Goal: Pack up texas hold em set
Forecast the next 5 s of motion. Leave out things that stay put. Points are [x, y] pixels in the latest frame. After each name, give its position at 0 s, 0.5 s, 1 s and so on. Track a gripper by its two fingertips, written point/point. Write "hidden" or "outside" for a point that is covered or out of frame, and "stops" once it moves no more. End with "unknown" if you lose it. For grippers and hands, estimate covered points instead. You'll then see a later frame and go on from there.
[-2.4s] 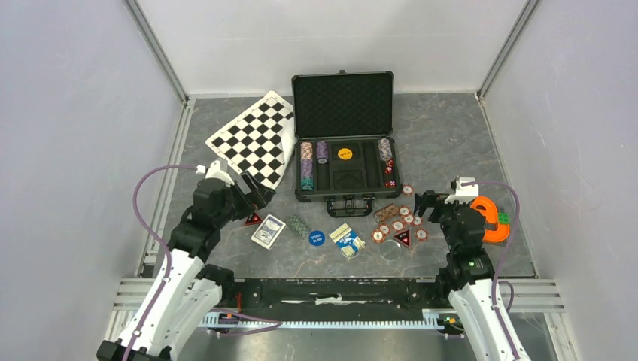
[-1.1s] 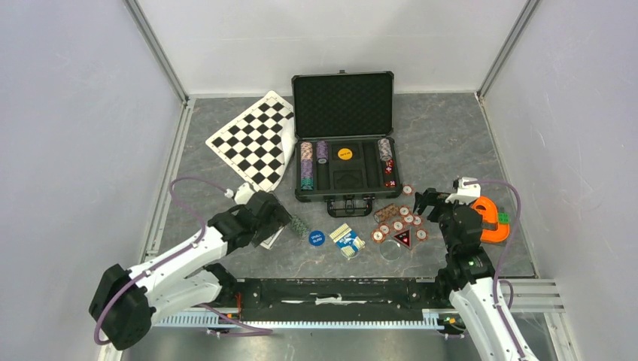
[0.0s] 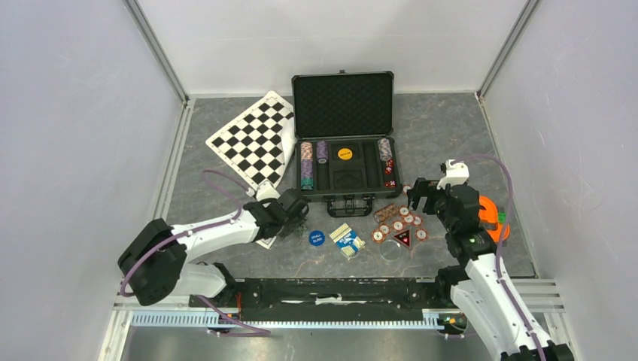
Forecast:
green poker chip stack: [297, 225] [301, 224] [316, 211] [323, 184] [323, 175] [323, 175] [323, 175] [323, 175] [323, 175] hidden hidden
robot's left gripper: [289, 228]/[302, 218] [295, 228]/[303, 222] [314, 206]/[324, 204] [324, 177]/[335, 177] [317, 171]/[327, 171] [318, 172]/[328, 172] [314, 166]/[332, 165] [320, 182]/[321, 182] [322, 188]/[322, 188] [323, 184]/[323, 184] [319, 183]/[320, 183]
robot's right gripper: [408, 190]/[435, 190] [408, 190]/[435, 190] [409, 189]/[436, 189] [409, 190]/[436, 189] [408, 190]/[436, 190] [408, 190]/[435, 189] [408, 189]/[435, 188] [408, 189]/[435, 188] [408, 191]/[434, 190] [407, 192]/[434, 192] [409, 195]/[434, 205]

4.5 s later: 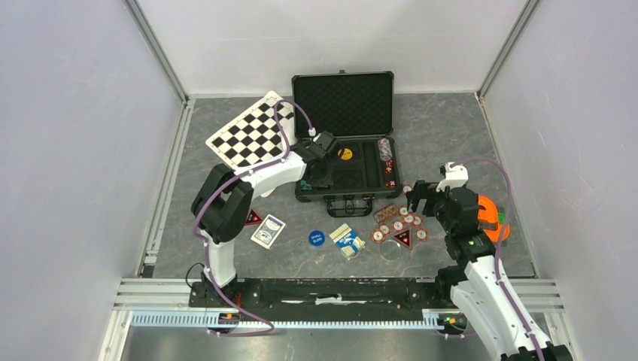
orange-brown poker chip stack: [386, 212] [386, 212] [386, 212] [386, 212] [384, 212] [385, 211] [395, 205] [381, 168] [368, 154] stops
robot's left gripper: [323, 184]/[323, 184] [318, 183]/[319, 183] [283, 191]/[307, 191] [259, 190]/[285, 187] [254, 190]/[279, 186] [254, 191]/[279, 187] [250, 193]/[276, 188] [258, 194]/[284, 190] stops
robot's right gripper: [407, 192]/[434, 192] [409, 197]/[433, 207] [396, 204]/[415, 219] [386, 206]/[400, 221] [380, 209]/[394, 225] [381, 205]/[392, 219] [390, 201]/[397, 210] [385, 165]/[395, 167] [365, 154]/[375, 151] [367, 151]/[377, 148] [362, 148]/[381, 143]

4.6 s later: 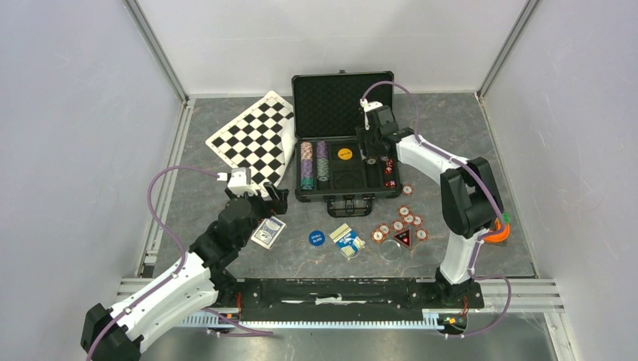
robot's left gripper: [261, 192]/[286, 189] [261, 192]/[286, 189] [261, 192]/[286, 190] [261, 192]/[287, 190] [261, 191]/[286, 189] [262, 191]/[287, 190] [263, 191]/[288, 190] [263, 191]/[288, 190] [263, 190]/[288, 190] [263, 190]/[288, 190] [235, 196]/[259, 186]
robot's right gripper: [365, 152]/[379, 149] [363, 148]/[379, 144] [372, 171]/[378, 170] [367, 161]/[372, 160] [358, 170]/[379, 161] [354, 210]/[373, 194] [346, 253]/[362, 232] [346, 251]/[359, 238] [360, 234]/[373, 225] [349, 237]/[369, 219] [314, 240]/[330, 220]

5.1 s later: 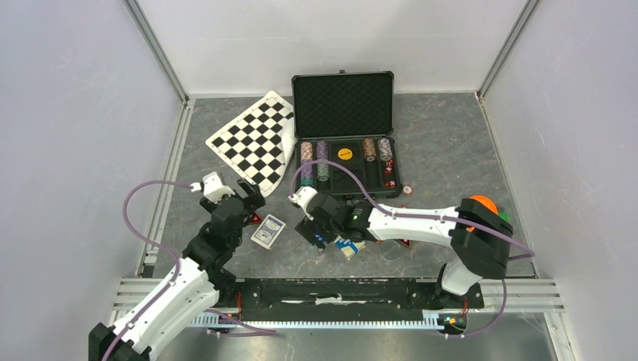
round blue blind button: [316, 238] [316, 239] [315, 240] [315, 234] [313, 212] [335, 187] [348, 178] stops
robot's left gripper: [232, 198]/[256, 186] [218, 206]/[237, 188] stops
robot's right gripper: [313, 240]/[328, 220] [305, 245]/[320, 226] [308, 247]/[320, 233] [310, 243]/[318, 232] [309, 217]/[318, 207] [336, 174]/[347, 167] [342, 179]/[352, 172] [342, 182]/[353, 175] [342, 181]/[358, 171] [342, 179]/[356, 170] [346, 175]/[346, 175]

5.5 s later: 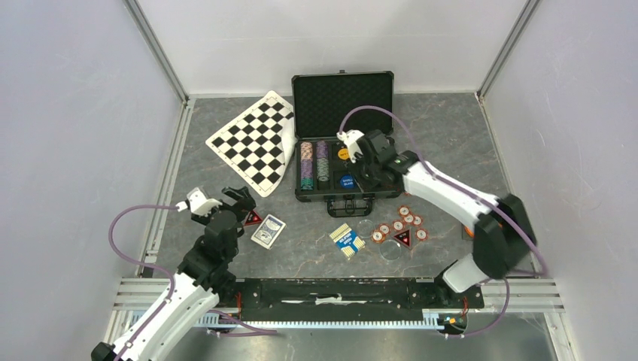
blue and cream card box: [347, 240] [347, 240] [347, 240] [347, 240] [345, 239] [342, 222] [342, 182] [347, 158] [347, 153] stops
robot's left gripper: [224, 203]/[244, 188] [235, 198]/[257, 187] [242, 195]/[264, 187] stops
robot's right gripper: [355, 184]/[360, 181] [350, 215]/[368, 198] [343, 246]/[359, 225] [340, 252]/[357, 231] [337, 248]/[348, 235] [330, 238]/[342, 224] [339, 185]/[352, 171] [346, 154]/[358, 140] [348, 154]/[358, 139] [347, 161]/[353, 144] [347, 159]/[348, 142]

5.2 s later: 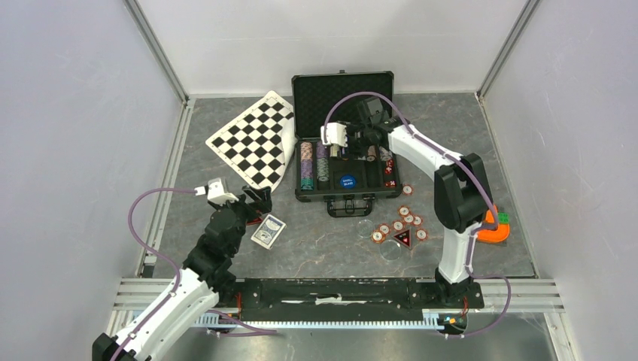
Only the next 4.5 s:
robot's right gripper: [347, 154]/[346, 137] [350, 154]/[346, 137] [349, 153]/[345, 137] [348, 157]/[345, 141] [349, 158]/[345, 142] [349, 161]/[345, 137] [333, 146]/[342, 122] [345, 136]/[361, 129] [334, 122]/[334, 122] [340, 137]/[340, 137]

